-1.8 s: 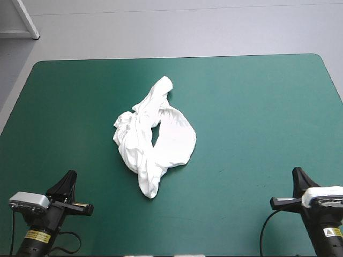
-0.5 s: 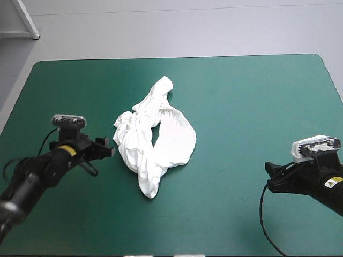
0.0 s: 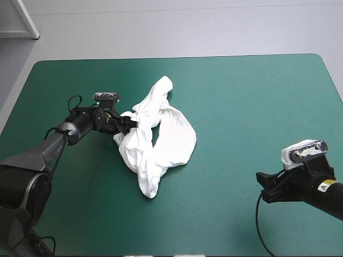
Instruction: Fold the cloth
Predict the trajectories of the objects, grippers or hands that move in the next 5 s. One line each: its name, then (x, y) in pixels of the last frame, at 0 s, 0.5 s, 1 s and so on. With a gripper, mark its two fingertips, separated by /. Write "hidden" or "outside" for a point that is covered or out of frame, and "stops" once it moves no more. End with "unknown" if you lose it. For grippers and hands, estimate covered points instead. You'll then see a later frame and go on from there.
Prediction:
white T-shirt: (154, 136) (155, 135) (155, 135) (154, 133) (153, 130) (151, 101) (152, 105) (156, 115) (160, 126) (161, 129) (161, 129)
left gripper: (128, 116)/(132, 130) (132, 123)/(134, 125) (132, 122)/(134, 124) (127, 116)/(129, 118) (122, 110)/(123, 112) (61, 64)/(63, 67) (39, 57)/(41, 61) (63, 67)/(65, 70) (103, 80)/(105, 83) (98, 78)/(116, 84) (89, 82)/(94, 92)
right gripper: (256, 176)/(258, 173) (223, 157)/(223, 152) (190, 147)/(185, 134) (188, 139)/(185, 130) (186, 130)/(185, 127) (267, 85)/(268, 81) (305, 76)/(306, 72) (282, 80)/(288, 75) (238, 86)/(249, 81) (226, 83)/(254, 75) (227, 115)/(224, 97)

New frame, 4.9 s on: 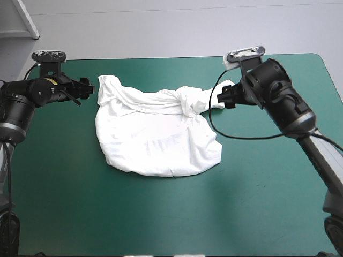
white T-shirt: (161, 129) (161, 129) (161, 129) (160, 129) (160, 120) (160, 110) (162, 94) (170, 67) (165, 73) (164, 92) (170, 107)
left gripper: (87, 80)/(93, 90) (96, 93)/(99, 106) (102, 100)/(104, 108) (108, 105)/(109, 108) (105, 97)/(106, 100) (100, 86)/(101, 88) (89, 64)/(90, 67) (48, 13)/(49, 17) (19, 5)/(20, 8) (55, 26)/(57, 29) (86, 45)/(91, 47)
right gripper: (228, 107)/(226, 88) (220, 171)/(212, 153) (211, 175)/(204, 158) (202, 179)/(195, 161) (204, 160)/(200, 148) (209, 136)/(208, 129) (227, 100)/(229, 97) (284, 31)/(286, 27) outside (240, 26)/(242, 25) (242, 40)/(248, 38)

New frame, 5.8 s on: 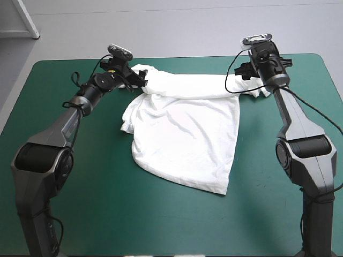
white T-shirt: (188, 126) (188, 126) (188, 126) (188, 126) (187, 126) (186, 125) (182, 117) (176, 99) (178, 96) (163, 100) (165, 94)
left gripper: (131, 74)/(145, 73) (111, 75)/(113, 89) (114, 97)/(111, 112) (130, 111)/(126, 124) (129, 119)/(126, 126) (126, 124)/(125, 127) (111, 100)/(110, 103) (70, 36)/(71, 40) outside outside outside
right gripper: (247, 76)/(264, 73) (240, 90)/(239, 74) (229, 159)/(224, 139) (235, 191)/(230, 171) (225, 190)/(221, 172) (213, 185)/(210, 171) (226, 144)/(226, 141) (285, 50)/(286, 47) outside outside outside

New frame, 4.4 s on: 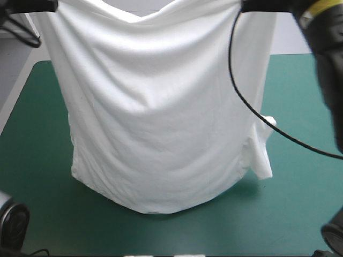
white T-shirt: (162, 101) (164, 95) (166, 89) (168, 84) (171, 123) (173, 140) (174, 153) (174, 157) stops
left gripper: outside outside outside (107, 94)/(106, 96) (88, 162)/(86, 165) (91, 160)/(89, 168) (99, 146)/(95, 162) (103, 137)/(100, 151) (106, 130)/(104, 139) (109, 124)/(108, 127) (109, 124)/(108, 127)
right gripper: outside outside outside (224, 81)/(225, 79) (253, 160)/(252, 158) (258, 187)/(256, 176) (260, 205)/(256, 184) (256, 197)/(251, 174) (248, 176)/(244, 155) (241, 157)/(238, 138) (242, 147)/(240, 134)

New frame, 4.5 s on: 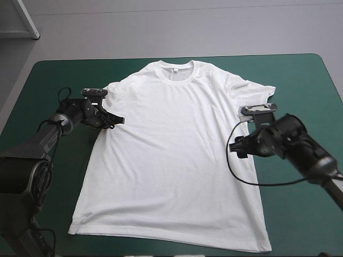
white T-shirt: (174, 157) (174, 157) (174, 157) (174, 156) (169, 137) (167, 94) (170, 91) (171, 72) (171, 84) (175, 123) (177, 140)
left gripper: (109, 124)/(108, 127) (109, 124)/(108, 127) (109, 124)/(108, 127) (106, 120)/(105, 123) (85, 82)/(85, 85) (50, 42)/(51, 45) (70, 29)/(71, 32) (80, 33)/(81, 37) (92, 74)/(92, 77) (94, 143)/(93, 145) (97, 151)/(92, 162)
right gripper: (241, 157)/(238, 138) (242, 147)/(240, 135) (242, 137)/(241, 131) (244, 124)/(243, 121) (255, 97)/(255, 94) (279, 58)/(279, 54) (263, 38)/(263, 35) (254, 39)/(254, 35) (245, 72)/(245, 69) (255, 143)/(253, 140) (256, 162)/(253, 150)

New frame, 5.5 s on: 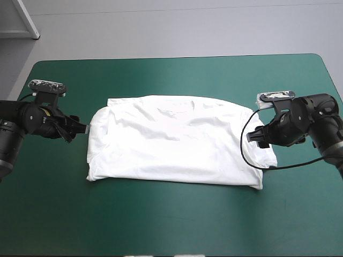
white T-shirt: (177, 141) (177, 141) (177, 141) (177, 141) (178, 141) (173, 141) (171, 141) stops
left gripper: (78, 118)/(72, 137) (87, 123)/(82, 142) (83, 125)/(78, 146) (83, 125)/(78, 146) (84, 120)/(79, 141) (88, 119)/(84, 141) (88, 120)/(83, 141) (84, 120)/(81, 140) (92, 116)/(94, 130) (95, 123)/(96, 126) (90, 121)/(90, 123)
right gripper: (263, 148)/(258, 128) (262, 157)/(258, 140) (266, 159)/(263, 143) (270, 153)/(270, 150) (271, 150)/(271, 148) (240, 151)/(239, 148) (224, 157)/(222, 149) (226, 159)/(222, 140) (252, 174)/(246, 151) stops

